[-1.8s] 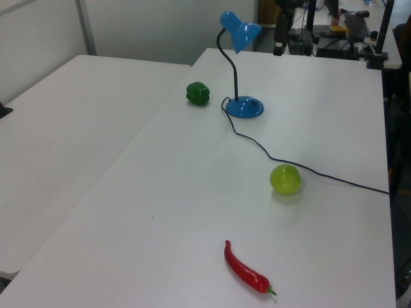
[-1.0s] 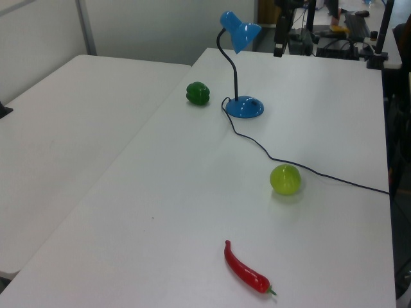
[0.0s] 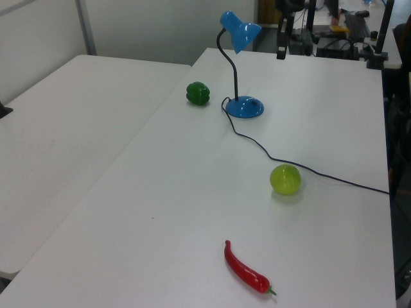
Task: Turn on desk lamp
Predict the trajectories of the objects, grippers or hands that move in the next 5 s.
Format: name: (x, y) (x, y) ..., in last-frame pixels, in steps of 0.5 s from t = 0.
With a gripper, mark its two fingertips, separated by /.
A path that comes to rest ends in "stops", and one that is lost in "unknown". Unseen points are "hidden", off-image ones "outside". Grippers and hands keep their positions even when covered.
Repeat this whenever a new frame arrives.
gripper: (281, 58)/(281, 58) (294, 71)/(294, 71) (288, 84)/(288, 84) (274, 91)/(274, 91) (263, 93)/(263, 93) (258, 96)/(258, 96) (256, 97)/(256, 97) (254, 96)/(254, 97) (252, 99)/(252, 99) stops

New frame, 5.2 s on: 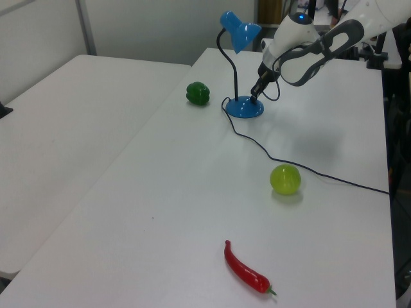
gripper: (253, 100)/(253, 100) (253, 100)/(253, 100) (253, 100)/(253, 100) (253, 100)/(253, 100) (252, 100)/(252, 100) (252, 100)/(252, 100) (266, 100)/(266, 100) (288, 88)/(284, 92) (310, 60)/(303, 69) (312, 43)/(306, 53) (298, 42)/(292, 51)

